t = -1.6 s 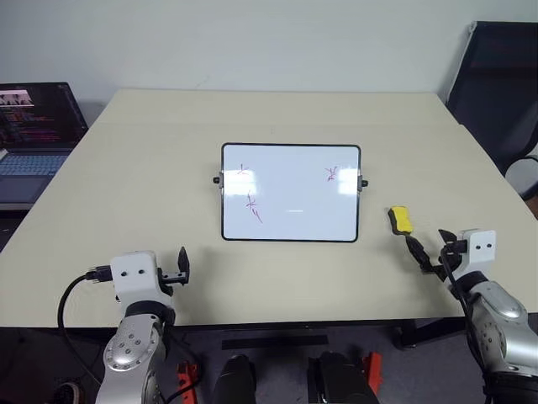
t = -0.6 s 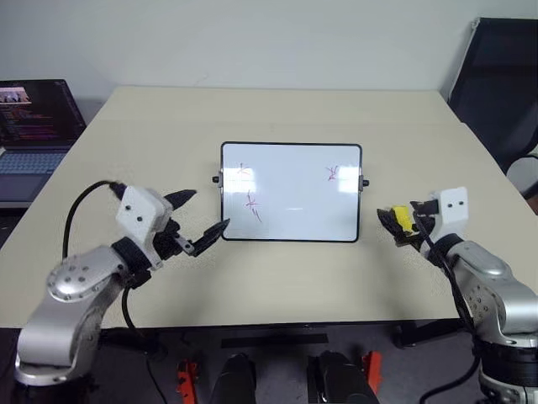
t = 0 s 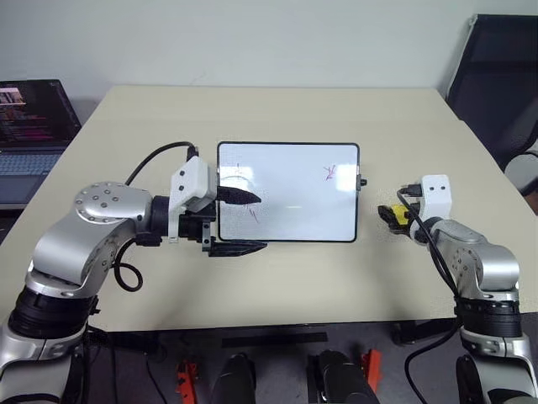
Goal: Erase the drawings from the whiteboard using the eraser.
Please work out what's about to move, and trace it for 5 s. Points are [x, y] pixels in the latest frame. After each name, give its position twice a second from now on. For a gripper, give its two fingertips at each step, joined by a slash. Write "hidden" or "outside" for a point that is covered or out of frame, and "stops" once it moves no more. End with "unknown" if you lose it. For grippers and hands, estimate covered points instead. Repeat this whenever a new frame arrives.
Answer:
yellow and black eraser: [400, 219] [403, 216] [397, 206] [359, 175] [335, 171] [339, 169] [329, 180] [321, 181] [327, 186] [316, 184] [298, 179]
left gripper: [268, 244]/[261, 200] [266, 245]/[260, 203] [264, 243]/[255, 203] [261, 229]/[243, 195] [261, 226]/[242, 192] [262, 228]/[243, 194] [263, 227]/[244, 194] [264, 228]/[245, 194] [263, 230]/[244, 196] [248, 229]/[225, 198] [223, 225]/[194, 200]
right gripper: [377, 206]/[405, 200] [387, 208]/[409, 204] [386, 202]/[405, 198] [346, 174]/[365, 166] [325, 175]/[342, 163] [330, 174]/[345, 162] [321, 184]/[335, 172] [314, 186]/[327, 173] [319, 191]/[333, 177] [307, 188]/[321, 174] [287, 183]/[301, 168]

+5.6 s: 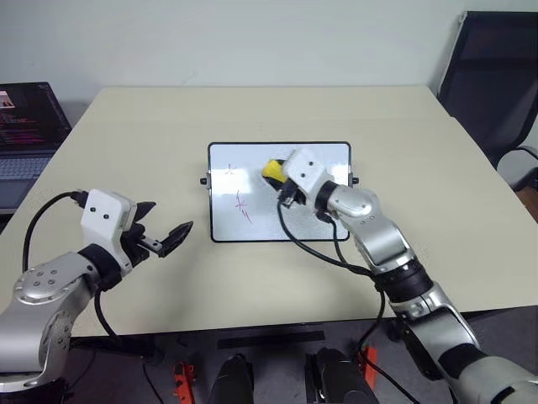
left gripper: [193, 221]/[156, 203] [196, 218]/[160, 199] [199, 217]/[165, 198] [201, 218]/[167, 198] [203, 218]/[169, 199] [206, 219]/[172, 199] stops
right gripper: [262, 176]/[277, 160] [237, 176]/[246, 159] [224, 176]/[229, 159] [223, 185]/[226, 168] [222, 194]/[223, 177] [224, 185]/[227, 168] [224, 185]/[227, 168] [221, 186]/[224, 169] [219, 181]/[225, 165] [220, 175]/[227, 159] [227, 171]/[234, 155]

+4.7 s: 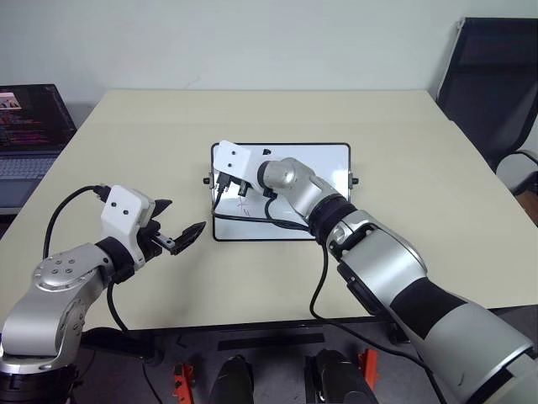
yellow and black eraser: hidden hidden hidden hidden hidden hidden hidden hidden [260, 192] [237, 194] hidden
left gripper: [206, 221]/[172, 201] [207, 221]/[173, 201] [207, 220]/[173, 199] [208, 220]/[174, 199] [208, 220]/[174, 199] [208, 221]/[175, 199] [209, 224]/[176, 203] [210, 228]/[178, 207] [210, 232]/[180, 211] [215, 247]/[187, 224] [217, 249]/[189, 226]
right gripper: [221, 172]/[229, 156] [230, 171]/[238, 155] [230, 169]/[237, 153] [224, 183]/[228, 166] [229, 183]/[233, 166] [235, 183]/[238, 166] [239, 186]/[244, 170] [242, 191]/[250, 174] [245, 196]/[256, 179] [228, 202]/[233, 183] [235, 197]/[237, 179]

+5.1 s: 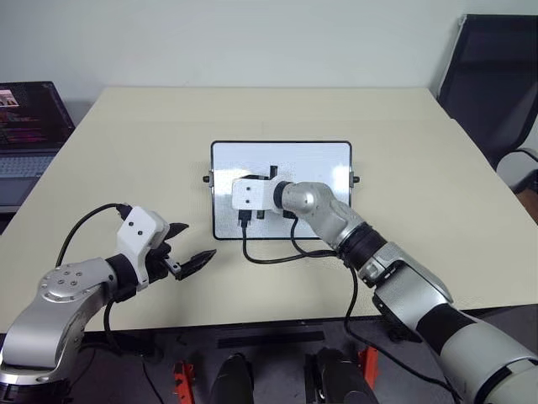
yellow and black eraser: hidden [244, 199] [288, 207] [340, 229] [367, 252] [365, 250] [340, 235] [314, 221] hidden hidden hidden
left gripper: [217, 249]/[189, 226] [217, 249]/[189, 226] [239, 247]/[216, 217] [263, 259]/[250, 220] [263, 278]/[259, 235] [254, 270]/[247, 230] [240, 264]/[228, 228] [226, 259]/[209, 225] [222, 256]/[204, 223] stops
right gripper: [238, 196]/[239, 178] [236, 209]/[234, 190] [276, 213]/[283, 196] [326, 230]/[342, 217] [352, 250]/[372, 238] [350, 246]/[373, 233] [322, 234]/[344, 223] [295, 222]/[315, 212] [260, 200]/[275, 186] [243, 192]/[249, 176] [231, 192]/[230, 174]

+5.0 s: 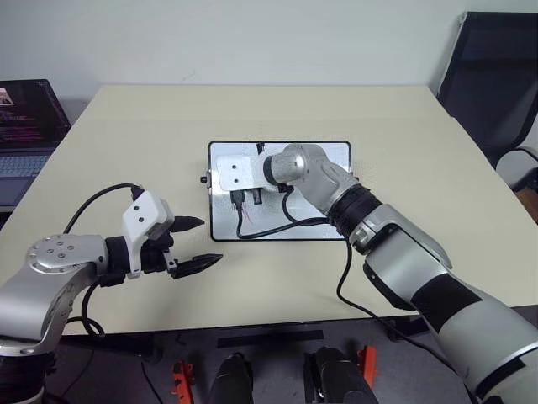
yellow and black eraser: hidden [247, 199] hidden hidden hidden [335, 175] [348, 195] [376, 208] [388, 218] [389, 223] [390, 226]
left gripper: [224, 255]/[205, 222] [221, 257]/[203, 224] [218, 257]/[199, 224] [223, 254]/[205, 220] [232, 249]/[216, 214] [242, 243]/[227, 208] [254, 245]/[242, 208] [269, 252]/[260, 213] [290, 263]/[288, 220] [306, 260]/[307, 218] [280, 242]/[267, 213]
right gripper: [231, 192]/[230, 174] [245, 210]/[240, 193] [247, 222]/[238, 205] [267, 219]/[260, 203] [295, 203]/[293, 186] [322, 187]/[326, 169] [339, 199]/[348, 185] [362, 207]/[382, 198] [373, 214]/[398, 203] [374, 217]/[402, 200] [376, 222]/[406, 208]

